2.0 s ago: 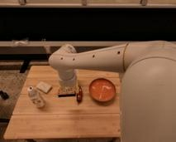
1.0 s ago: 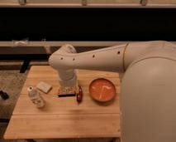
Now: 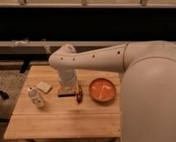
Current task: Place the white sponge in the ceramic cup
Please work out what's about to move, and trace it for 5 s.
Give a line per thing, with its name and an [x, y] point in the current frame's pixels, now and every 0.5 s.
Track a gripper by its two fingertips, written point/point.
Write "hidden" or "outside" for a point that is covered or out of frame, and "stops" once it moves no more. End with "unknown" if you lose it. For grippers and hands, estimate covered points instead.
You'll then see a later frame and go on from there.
robot's right gripper: [61, 94]/[79, 92] [61, 94]/[79, 92] [57, 94]/[74, 90] [50, 93]/[66, 87] [45, 92]/[60, 85] [42, 91]/[55, 83] [40, 92]/[52, 83] [37, 94]/[48, 84] [35, 94]/[46, 85] [36, 94]/[46, 84] [36, 93]/[47, 83]

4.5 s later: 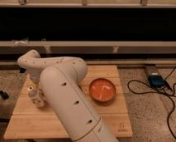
white sponge: hidden hidden hidden hidden hidden [43, 74] [48, 69] [53, 64] [59, 63] [65, 63] [68, 66]
robot's right gripper: [36, 94]/[46, 84] [36, 93]/[47, 83] [37, 93]/[47, 83] [40, 91]/[45, 86] [41, 85]/[41, 84] [40, 76]/[41, 75] [45, 69]/[46, 68] [50, 64]/[51, 63] [56, 63]/[57, 62] [63, 62]/[64, 62] [63, 66]/[70, 63]

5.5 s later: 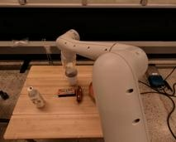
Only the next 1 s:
white sponge: [70, 68] [71, 71] [72, 73]

